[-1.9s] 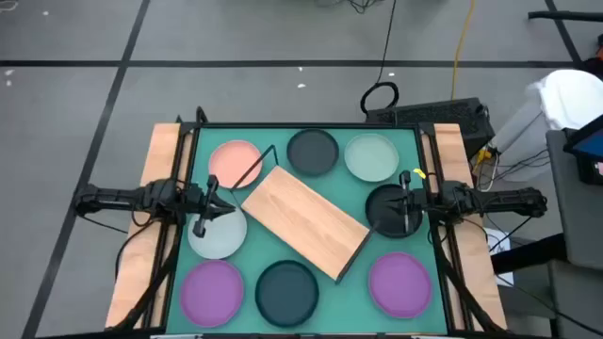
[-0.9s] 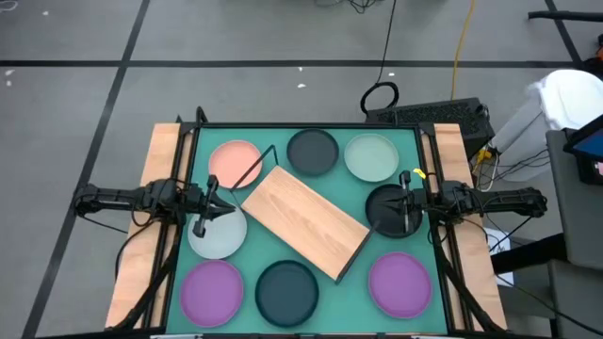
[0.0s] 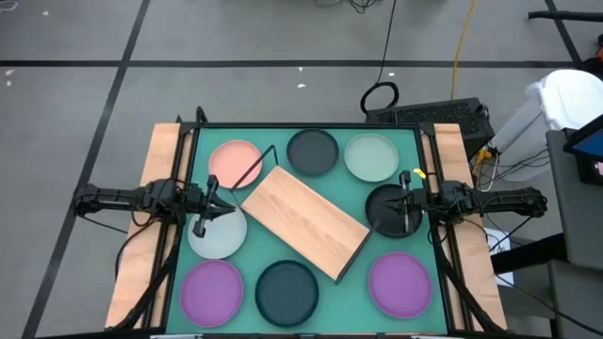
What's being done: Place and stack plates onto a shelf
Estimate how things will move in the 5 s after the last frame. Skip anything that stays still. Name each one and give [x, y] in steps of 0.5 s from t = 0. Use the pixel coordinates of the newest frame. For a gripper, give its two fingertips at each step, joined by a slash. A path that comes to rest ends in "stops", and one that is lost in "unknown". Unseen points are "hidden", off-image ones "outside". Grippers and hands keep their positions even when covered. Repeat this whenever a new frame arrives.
robot's right gripper: [376, 204]/[376, 204] [376, 204]/[376, 204] [376, 204]/[376, 204] [376, 204]/[376, 204] [376, 204]/[376, 204] [377, 202]/[377, 202] [377, 192]/[377, 192] [376, 180]/[376, 180] [376, 172]/[376, 172] stops

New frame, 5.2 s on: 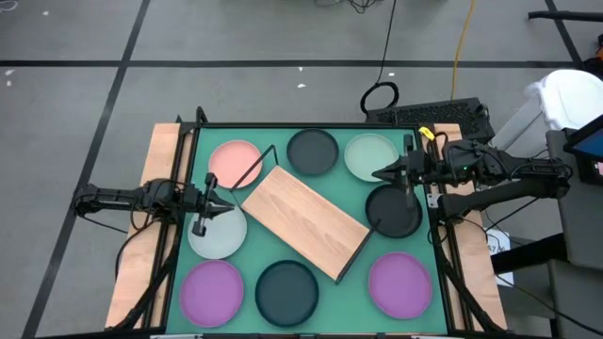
robot's left gripper: [235, 208]/[234, 210] [236, 194]/[236, 196] [227, 184]/[227, 187] [232, 166]/[232, 169] [272, 179]/[272, 182] [287, 193]/[287, 196] stops
robot's right gripper: [372, 174]/[372, 174] [373, 176]/[373, 176] [373, 176]/[373, 176] [373, 171]/[373, 171] [382, 182]/[382, 182] [388, 188]/[388, 188] [386, 206]/[386, 206] [389, 216]/[389, 216] [394, 230]/[394, 230] [398, 241]/[398, 240] [392, 243]/[392, 234]

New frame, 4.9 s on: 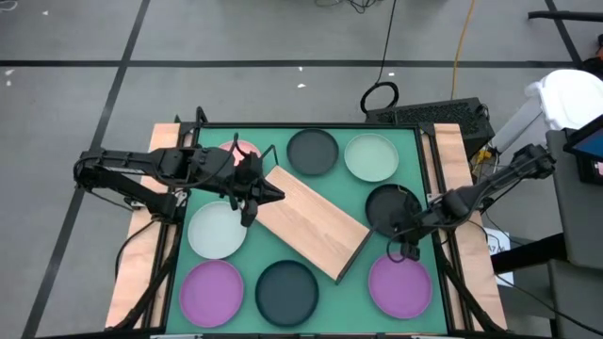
black plate: [394, 211] [394, 211] [394, 211] [395, 209] [395, 210] [395, 210] [394, 212] [391, 209] [391, 196] [376, 187] [351, 181]
robot's right gripper: [392, 241]/[393, 234] [394, 243]/[394, 232] [393, 242]/[393, 234] [393, 242]/[393, 235] [393, 239]/[393, 238] [392, 238]/[392, 238] [391, 238]/[391, 238] [387, 233]/[387, 233] [388, 222]/[388, 222] [377, 215]/[377, 215] [342, 206]/[342, 206]

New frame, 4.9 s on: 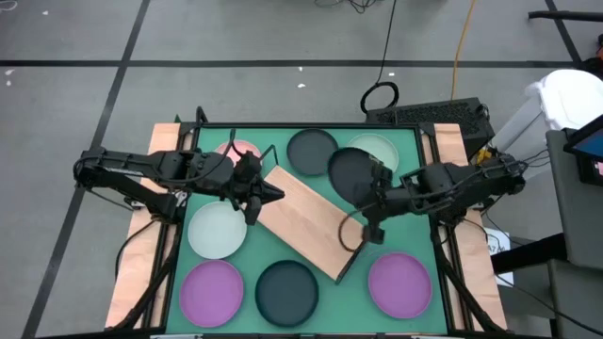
black plate: [357, 176] [326, 199] [326, 207] [327, 219] [327, 224] [332, 231] [333, 225] [336, 225] [341, 229] [341, 233] [340, 238]
robot's left gripper: [284, 193]/[285, 196] [284, 192]/[285, 194] [265, 199]/[266, 201] [263, 199]/[264, 201] [259, 198]/[260, 200] [258, 200]/[259, 202] [246, 194]/[247, 196] [243, 191]/[243, 193] stops
robot's right gripper: [354, 206]/[354, 206] [318, 223]/[318, 223] [315, 227]/[315, 227] [319, 241]/[319, 241] [316, 247]/[316, 247] [317, 252]/[317, 252] [315, 243]/[315, 243] [317, 238]/[317, 238] [319, 246]/[319, 246] [316, 250]/[319, 248] [312, 250]/[315, 249]

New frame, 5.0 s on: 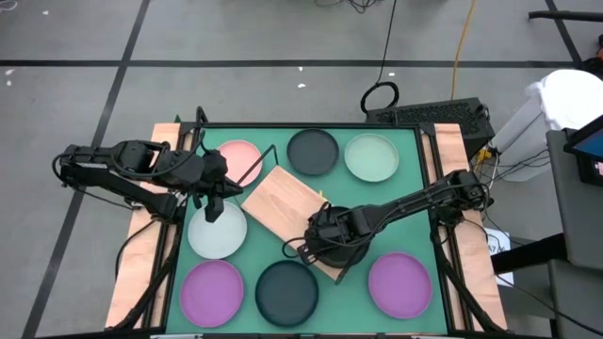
robot's left gripper: [243, 189]/[243, 192] [243, 188]/[244, 190] [243, 188]/[244, 190] [243, 188]/[244, 191] [243, 188]/[244, 191] [243, 188]/[244, 191] [243, 188]/[244, 190] [243, 188]/[244, 191] [239, 195]/[240, 197] [220, 214]/[221, 216] [225, 217]/[227, 219]
robot's right gripper: [312, 250]/[315, 249] [310, 228]/[310, 228] [324, 225]/[324, 225] [329, 230]/[329, 230] [331, 233]/[331, 233] [333, 234]/[333, 234] [331, 240]/[331, 240] [328, 241]/[328, 241] [326, 232]/[326, 232] [316, 205]/[316, 205] [308, 219]/[308, 219]

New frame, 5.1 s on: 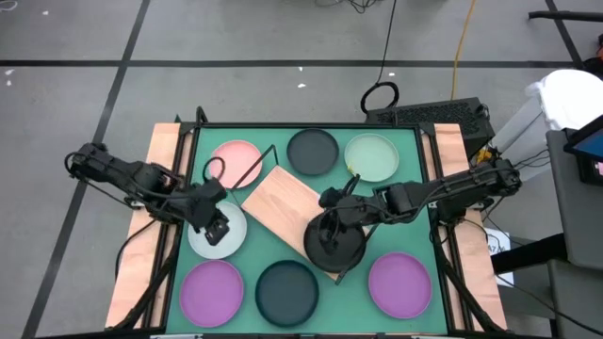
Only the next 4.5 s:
pale blue plate: [217, 230] [217, 230] [217, 230] [217, 230] [217, 230] [217, 230] [218, 228] [219, 227] [220, 231] [230, 238]
robot's left gripper: [228, 220]/[229, 222] [229, 234]/[234, 238] [228, 238]/[241, 246] [231, 239]/[244, 250] [225, 242]/[234, 251] [232, 243]/[238, 249] [237, 244]/[238, 246] [236, 245]/[236, 245] [237, 250]/[237, 251] [247, 258]/[247, 259]
robot's right gripper: [309, 225]/[309, 225] [316, 236]/[316, 236] [321, 235]/[321, 235] [322, 235]/[322, 235] stops

